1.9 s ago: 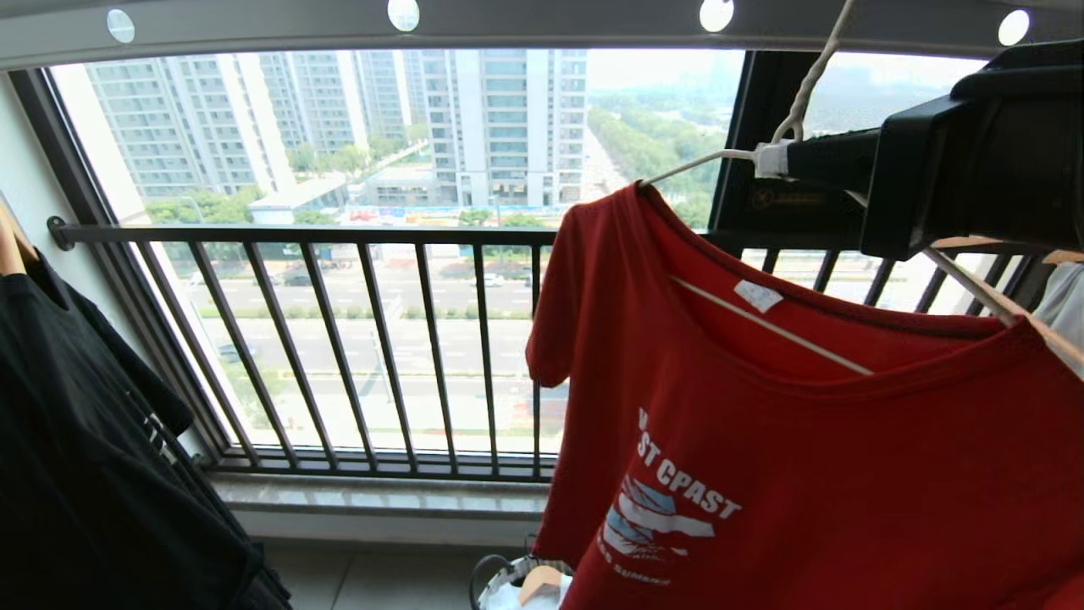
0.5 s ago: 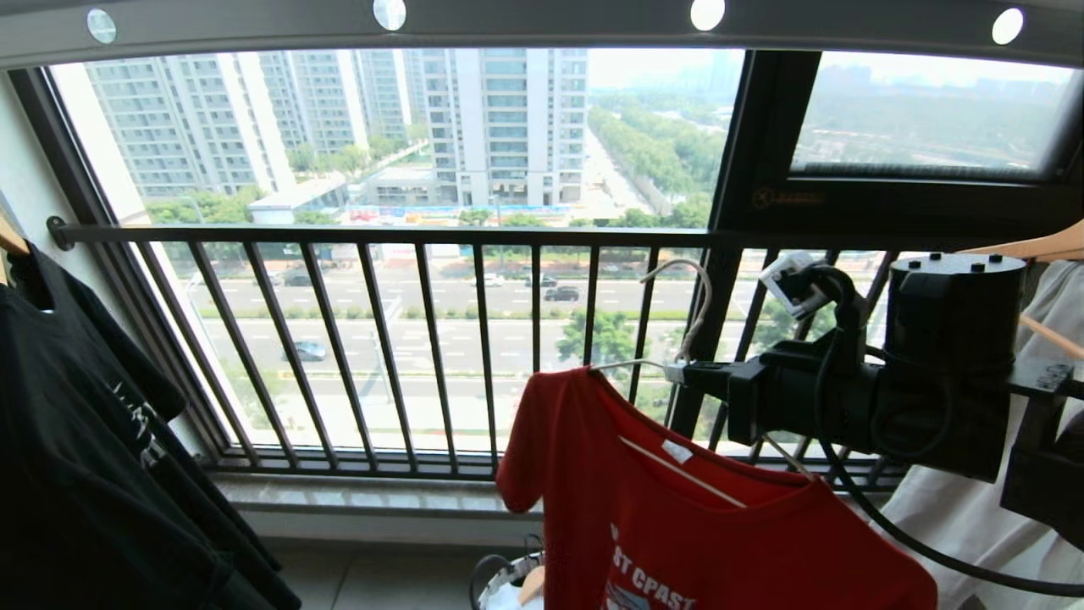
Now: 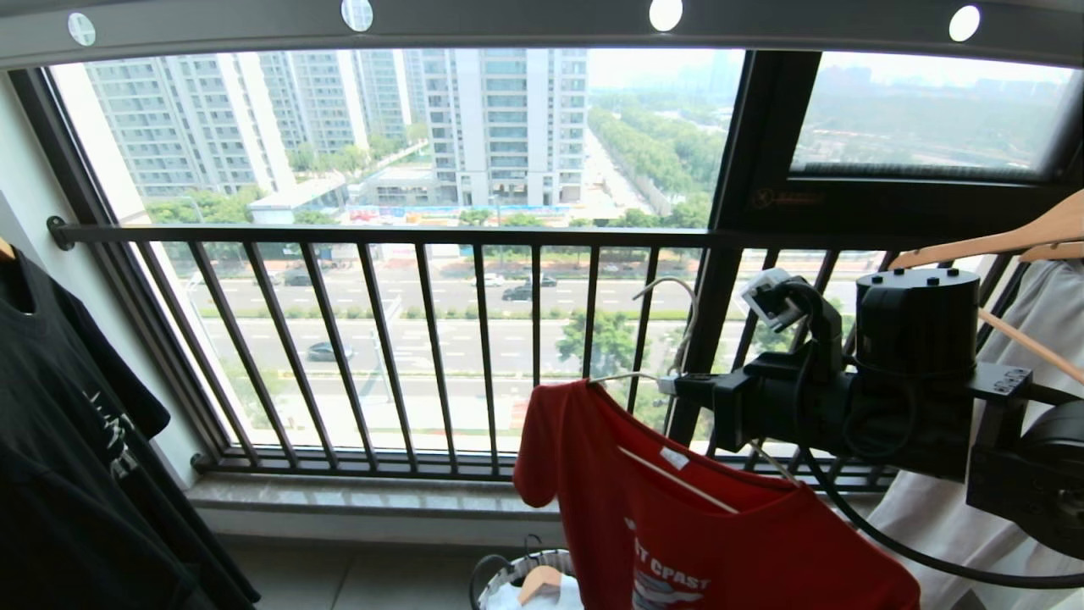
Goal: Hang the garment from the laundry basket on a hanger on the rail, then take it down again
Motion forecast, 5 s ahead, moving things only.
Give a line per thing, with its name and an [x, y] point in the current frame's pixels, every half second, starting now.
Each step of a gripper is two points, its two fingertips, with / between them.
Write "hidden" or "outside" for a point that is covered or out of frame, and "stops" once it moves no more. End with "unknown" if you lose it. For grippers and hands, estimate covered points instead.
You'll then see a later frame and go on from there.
red printed T-shirt: [694, 542] [673, 528] [655, 511] [638, 499] [630, 495] [625, 495] [618, 497] [606, 503] stops
white wire hanger: [689, 432] [672, 419] [660, 399] [636, 376] [629, 373] [619, 376] [607, 381] [592, 391] [587, 394] stops
robot's left gripper: outside outside [7, 537]/[11, 539] [308, 401]/[310, 404] [490, 396]/[492, 397] [507, 405]/[510, 405] [491, 393]/[528, 397] [481, 369]/[537, 369] [468, 361]/[531, 361] [462, 360]/[528, 361] [453, 352]/[520, 352]
robot's right gripper: [664, 379]/[666, 378] [655, 372]/[657, 371] [647, 350]/[649, 349] [616, 327]/[617, 327] [612, 326]/[614, 326] [606, 329]/[607, 328] [594, 336]/[596, 336] [576, 348]/[578, 347] [570, 352]/[572, 352] [565, 355]/[567, 354] [574, 343]/[576, 343]

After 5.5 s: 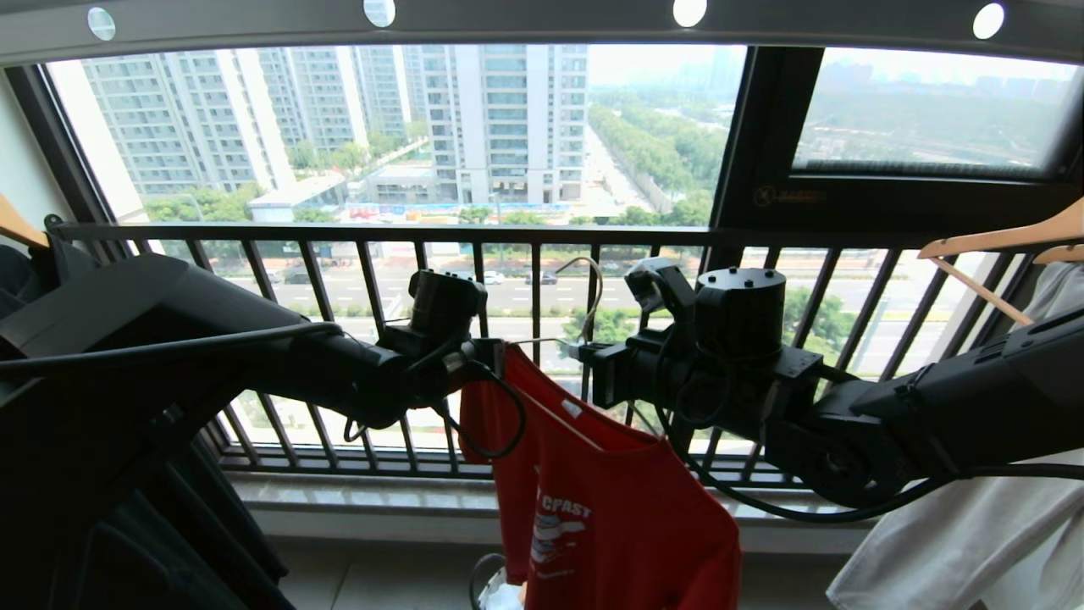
red printed T-shirt: [598, 500] [551, 497] [503, 495] [467, 477] [471, 483] [461, 455] [445, 441] [441, 431] [439, 417] [439, 425] [433, 416]
white wire hanger: [581, 388] [541, 413] [501, 437] [469, 434] [463, 445] [451, 443] [448, 434] [445, 425] [439, 416] [435, 413] [430, 403]
robot's left gripper: [462, 348]/[500, 347] [459, 330]/[461, 330] [436, 325]/[439, 325] [443, 334]/[445, 334] [441, 329]/[443, 328] [439, 320]/[441, 319] [437, 311]/[439, 310] [433, 302]/[435, 301] [426, 290]/[428, 289] [419, 280]/[421, 279] [414, 267]/[416, 266]
robot's right gripper: [574, 345]/[576, 344] [575, 346]/[576, 345] [576, 348]/[577, 347] [575, 351]/[576, 350] [562, 379]/[563, 379] [548, 427]/[549, 426] [537, 453]/[538, 452] [530, 496]/[539, 488] [489, 539]/[531, 496] [457, 548]/[513, 490] [456, 556]/[517, 493]

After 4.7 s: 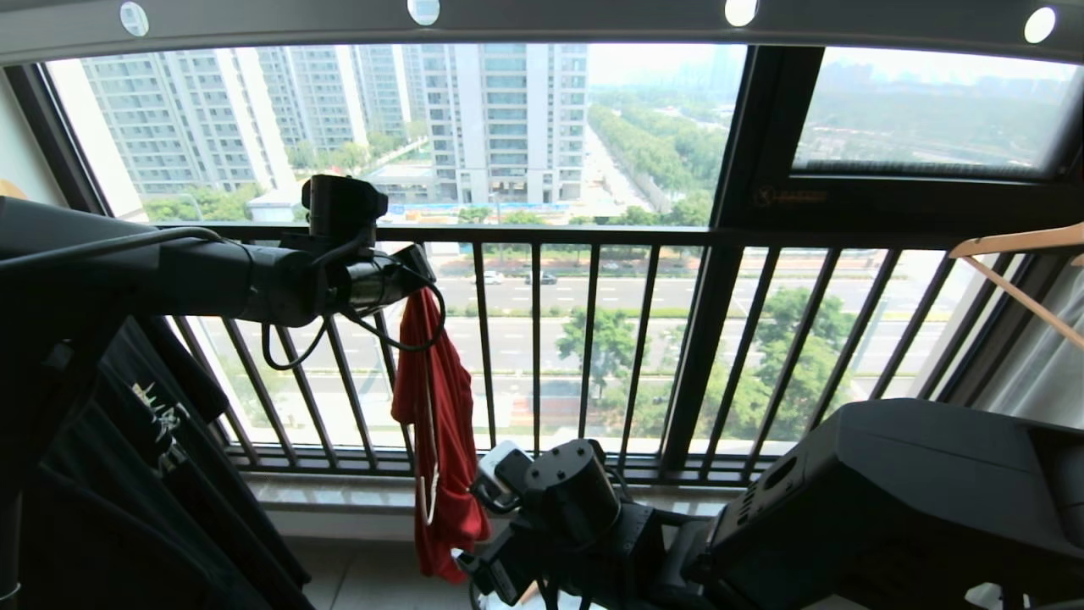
red printed T-shirt: [439, 429] [430, 410] [426, 398] [429, 400] [414, 391] [411, 383] [420, 377] [428, 387] [436, 421] [444, 455] [454, 470]
white wire hanger: [434, 412] [429, 399] [426, 391] [425, 391] [419, 381] [416, 372] [423, 366] [437, 373] [458, 401] [479, 428] [496, 443]
robot's left gripper: [418, 277]/[419, 276] [412, 262]/[414, 261] [409, 252]/[411, 251] [408, 249]/[410, 248] [402, 241]/[404, 239] [394, 219]/[397, 218] [392, 215]/[394, 214] [401, 237]/[403, 235] [410, 256]/[412, 254] [421, 261]/[423, 259] [438, 274]/[441, 273]
robot's right gripper: [455, 552]/[514, 491] [455, 548]/[517, 487] [434, 548]/[500, 486] [412, 549]/[480, 484] [395, 510]/[466, 456] [414, 479]/[451, 453] [438, 443]/[446, 438] [457, 451]/[466, 445] [515, 463]/[523, 456] [542, 510]/[549, 500] [530, 533]/[537, 521]

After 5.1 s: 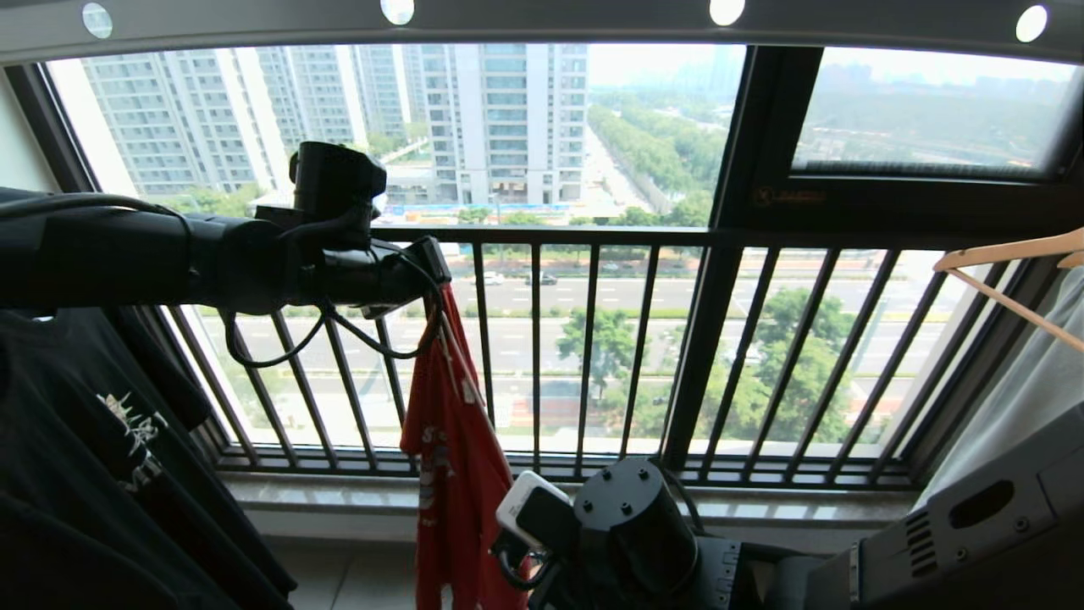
red printed T-shirt: [457, 471] [492, 446] [451, 454] [474, 478] [498, 497] [501, 519] [510, 536] [517, 548] [519, 560] [523, 573] [527, 585]
white wire hanger: [500, 446] [525, 415] [522, 358] [544, 326] [571, 306] [593, 298] [611, 294] [619, 292] [619, 303] [614, 324] [605, 344]
robot's left gripper: [441, 279]/[443, 278] [433, 278]/[435, 277] [443, 303]/[445, 302] [462, 332]/[464, 331] [474, 347]/[476, 346] [502, 377]/[505, 376] [510, 408]/[513, 408] [516, 436]/[518, 436] [500, 441]/[535, 441] [500, 424]/[531, 424] [491, 374]/[494, 374]
robot's right gripper: [530, 530]/[537, 519] [550, 482]/[557, 473] [543, 426]/[552, 419] [556, 379]/[565, 374] [578, 366]/[587, 361] [604, 352]/[613, 346] [623, 344]/[632, 339] [630, 337]/[639, 332] [632, 335]/[640, 330] [632, 349]/[640, 344] [628, 396]/[635, 390]

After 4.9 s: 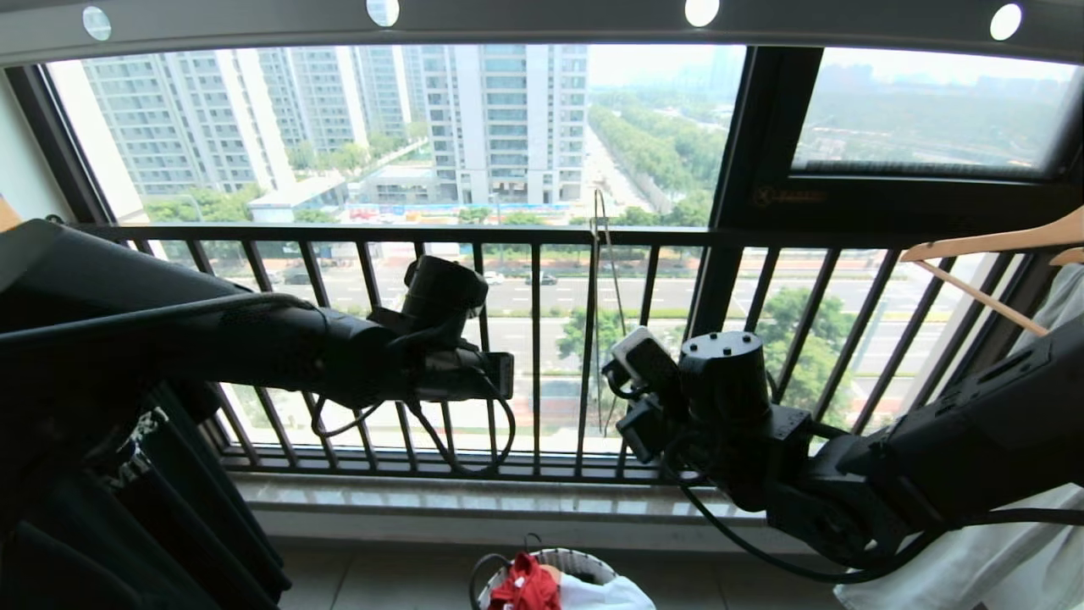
white wire hanger: [610, 342] [574, 353] [545, 362] [526, 370] [507, 378] [481, 384] [471, 385] [469, 383] [472, 374] [470, 364] [474, 350]
robot's left gripper: [497, 375]/[500, 375] [488, 348]/[491, 348] [483, 336]/[521, 325] [483, 328]/[535, 312] [484, 331]/[534, 315] [479, 336]/[527, 321] [489, 335]/[514, 327] [499, 331]/[503, 330] [499, 332]/[502, 331] [495, 323]/[498, 322] [487, 287]/[489, 284]
robot's right gripper: [628, 388]/[635, 382] [608, 423]/[615, 414] [582, 417]/[589, 408] [557, 436]/[563, 426] [550, 437]/[556, 427] [526, 449]/[533, 438] [518, 453]/[524, 442] [518, 452]/[525, 441] [506, 471]/[539, 417] [543, 472]/[593, 403] [605, 454]/[638, 417]

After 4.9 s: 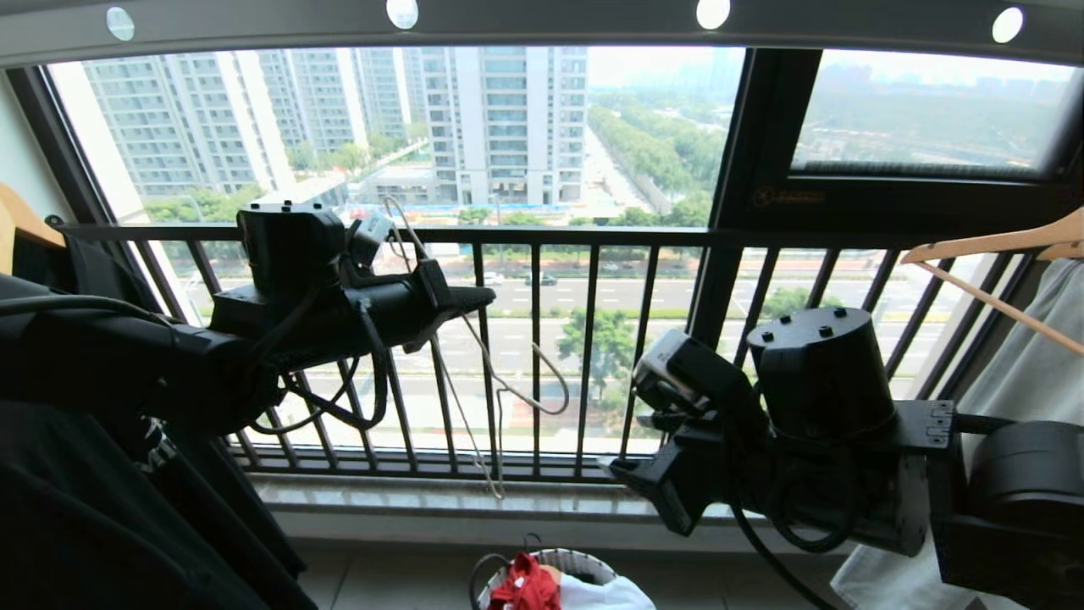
white wire hanger: [473, 351] [484, 345] [489, 337] [485, 325] [484, 323] [490, 331] [507, 332] [525, 334] [578, 329] [640, 324] [682, 295]
robot's left gripper: [489, 294]/[492, 291] [482, 262]/[483, 258] [476, 244]/[477, 238] [470, 232]/[470, 226] [468, 229]/[468, 223] [472, 246]/[474, 239] [472, 262]/[480, 237] [468, 271]/[484, 215] [480, 268]/[503, 192] [481, 276]/[508, 201] [485, 276]/[502, 237]
robot's right gripper: [604, 459]/[640, 417] [572, 387]/[574, 386] [522, 385]/[560, 362] [474, 382]/[537, 343] [493, 347]/[497, 345] [490, 352]/[493, 349] [477, 357]/[481, 355] [508, 346]/[511, 344] [587, 347]/[590, 346] [649, 323]/[653, 322] [679, 295]/[683, 293]

